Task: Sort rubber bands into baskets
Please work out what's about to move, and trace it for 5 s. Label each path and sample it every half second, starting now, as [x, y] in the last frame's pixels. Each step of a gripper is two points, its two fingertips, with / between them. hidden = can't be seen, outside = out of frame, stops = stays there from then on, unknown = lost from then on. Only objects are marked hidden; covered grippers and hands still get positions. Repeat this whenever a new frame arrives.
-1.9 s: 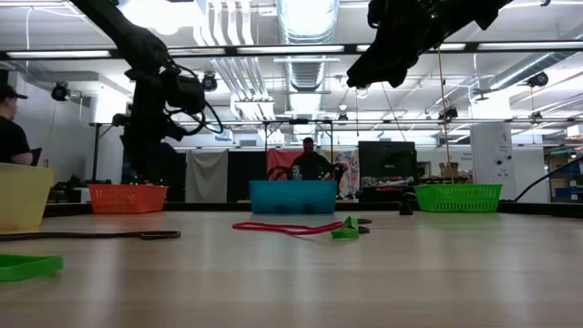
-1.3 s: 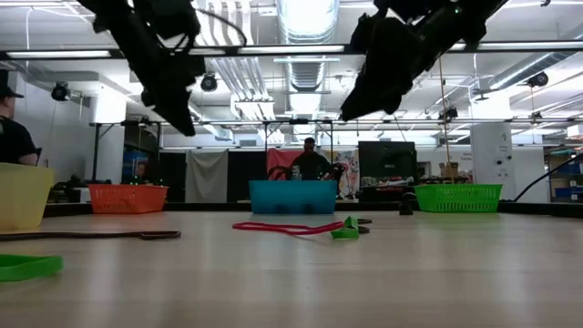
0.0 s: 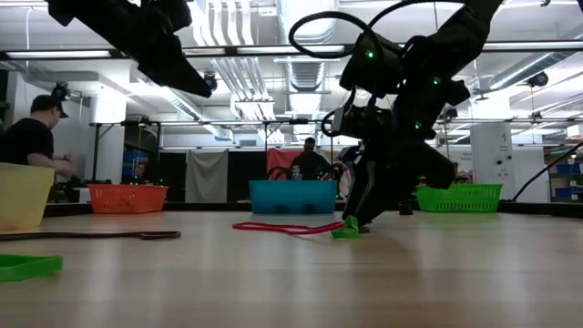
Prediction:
thin black rubber band: [353, 225] [353, 225] [354, 220] [354, 197] [392, 169] [429, 141] hidden hidden hidden hidden hidden
robot's left gripper: [209, 94]/[208, 91] [216, 107]/[216, 105] [218, 105]/[218, 102] [222, 100]/[222, 97] [227, 93]/[228, 89] [227, 92]/[228, 89] [229, 89]/[230, 86] [230, 96]/[231, 93] [234, 127]/[233, 124] [247, 144]/[242, 139] [256, 166]/[248, 161]
robot's right gripper: [356, 225]/[348, 220] [367, 258]/[353, 250] [355, 268]/[354, 268] [320, 178]/[319, 178] [305, 109]/[305, 109] [392, 106]/[392, 106] [450, 144]/[450, 144] [448, 171]/[449, 170] [430, 169]/[440, 163] [404, 129]/[416, 124] [386, 115]/[398, 111]

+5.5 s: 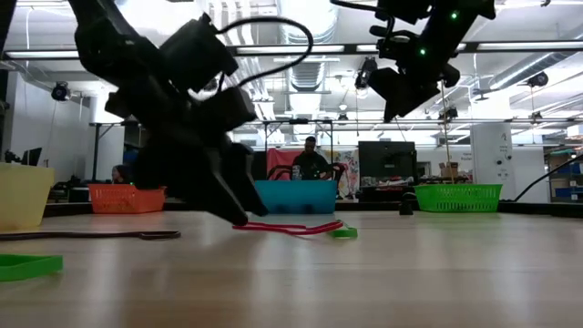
red rubber band: [288, 228] [288, 228] [287, 228] [286, 228] [286, 228] [286, 228] [285, 228] [280, 212] [256, 139] [216, 77] [90, 88]
robot's left gripper: [265, 213]/[246, 221] [266, 234]/[253, 246] [257, 245]/[256, 246] [288, 183]/[288, 183] [256, 208]/[253, 210] [258, 227]/[244, 238] [250, 246]/[246, 248] [257, 212]/[257, 212] [270, 116]/[270, 116] [197, 30]/[197, 30] [82, 46]/[82, 46]
robot's right gripper: [388, 118]/[399, 114] [393, 127]/[405, 122] [391, 128]/[403, 124] [395, 139]/[406, 134] [394, 139]/[406, 135] [392, 138]/[403, 133] [391, 137]/[403, 133] [391, 139]/[403, 135] stops

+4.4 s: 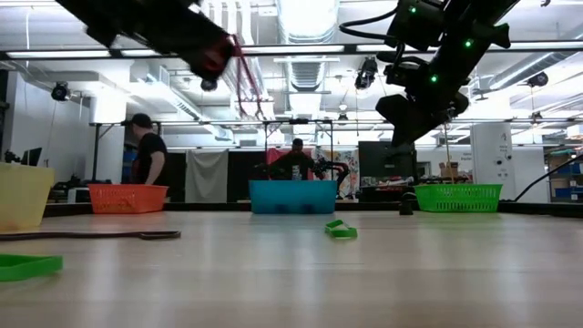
red rubber band: [243, 78] [108, 71] [18, 155] hidden hidden hidden hidden [13, 223] [13, 223] [10, 224] [5, 225]
yellow plastic bin: [20, 197] [20, 197] [20, 197] [20, 197] [20, 197] [20, 197] [45, 196] [70, 196] [75, 196] [69, 196] [59, 196]
robot's left gripper: [225, 37]/[225, 37] [106, 27]/[106, 27] outside outside outside outside [22, 163]/[3, 169] [141, 151]/[124, 146] [184, 118]/[169, 112] [186, 182]/[184, 182] [127, 186]/[127, 186]
robot's right gripper: [395, 145]/[406, 140] [392, 143]/[403, 139] [390, 142]/[401, 138] [390, 142]/[401, 138] [389, 143]/[400, 139] [389, 143]/[400, 139] [388, 142]/[399, 138] [377, 136]/[385, 134] [370, 130]/[379, 129] [367, 127]/[375, 126] [367, 127]/[375, 126]

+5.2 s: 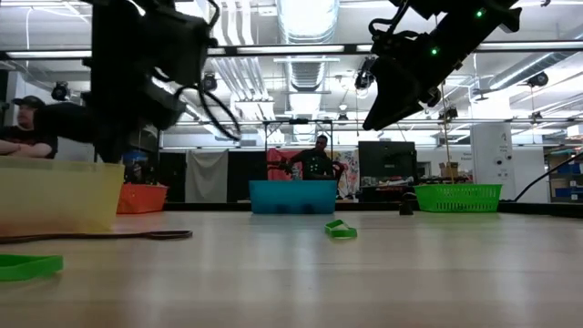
yellow plastic bin: [55, 196] [55, 196] [49, 196] [38, 197] [31, 198] stops
long black rubber band: [96, 236] [96, 236] [96, 236] [96, 236] [96, 236] [96, 236] [96, 236] [96, 236] [131, 200] [166, 163] [194, 141]
robot's left gripper: [112, 169]/[112, 169] [172, 108]/[172, 108] [125, 202]/[125, 202] [91, 198]/[91, 198] [71, 190]/[71, 190] [150, 116]/[150, 116] [146, 143]/[146, 143] [113, 204]/[106, 203] [95, 248]/[86, 251] [132, 211]/[132, 211] [200, 107]/[200, 107]
robot's right gripper: [367, 127]/[375, 126] [365, 125]/[373, 125] [364, 124]/[372, 123] [364, 124]/[372, 123] [364, 124]/[372, 123] [364, 124]/[372, 123] [363, 124]/[371, 124] [363, 125]/[370, 125] [364, 125]/[370, 125] [358, 122]/[365, 123] [294, 89]/[297, 95]

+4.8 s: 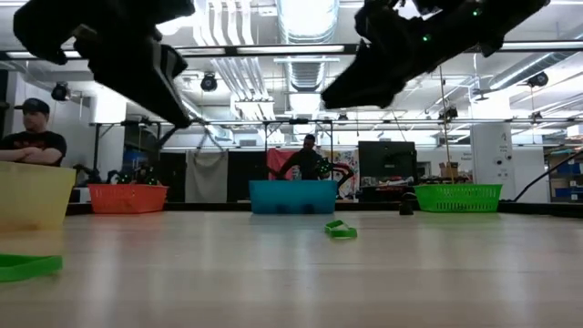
long black rubber band: [187, 141] [205, 139] [224, 138] [253, 143] [338, 146] [421, 158] [444, 179] hidden hidden hidden hidden
robot's left gripper: [184, 127]/[184, 127] [215, 122]/[215, 122] [230, 122]/[230, 122] [236, 119]/[235, 120] [233, 119]/[230, 126] [235, 120]/[232, 129] [235, 123]/[233, 131] [237, 126]/[235, 132] [214, 58]/[211, 56] [192, 39]/[190, 36] [192, 52]/[190, 50]
robot's right gripper: [327, 98]/[330, 105] [254, 103]/[256, 104] [235, 140]/[238, 131] [241, 138]/[241, 138] [333, 138]/[333, 138] [434, 155]/[434, 155] [441, 173]/[442, 173] [428, 173]/[436, 170] [388, 168]/[398, 167] [394, 186]/[408, 184] [397, 205]/[412, 204]

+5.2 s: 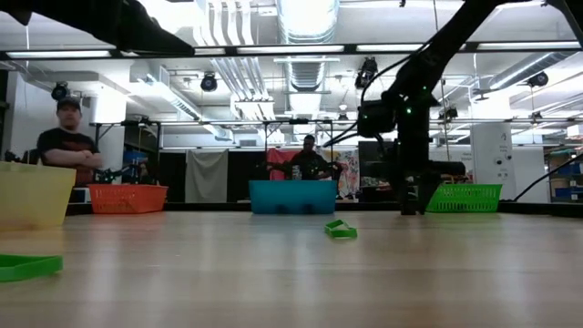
small curled black band: [407, 205] [398, 195] [342, 154] [301, 149] hidden hidden hidden hidden hidden hidden hidden
green rubber band: [341, 230] [341, 230] [341, 230] [341, 230] [341, 230] [341, 230] [341, 230] [341, 230] [340, 230] [339, 231] [328, 150]
robot's left gripper: [193, 52]/[190, 50] [197, 56]/[195, 55] [205, 61]/[204, 59] [207, 63]/[208, 55] [221, 45]/[221, 29] [270, 60]/[273, 41] [333, 134]/[353, 121] [356, 182]/[381, 186] [338, 212]/[363, 221] [336, 240]/[343, 243] [316, 140]/[316, 140]
robot's right gripper: [406, 213]/[420, 212] [409, 213]/[409, 213] [336, 151]/[336, 151] [301, 148]/[303, 148] [303, 136]/[312, 138] [397, 93]/[393, 105] [484, 62]/[471, 80] [505, 60]/[487, 78] [511, 47]/[491, 67] [511, 47]/[490, 66] [502, 57]/[480, 75]

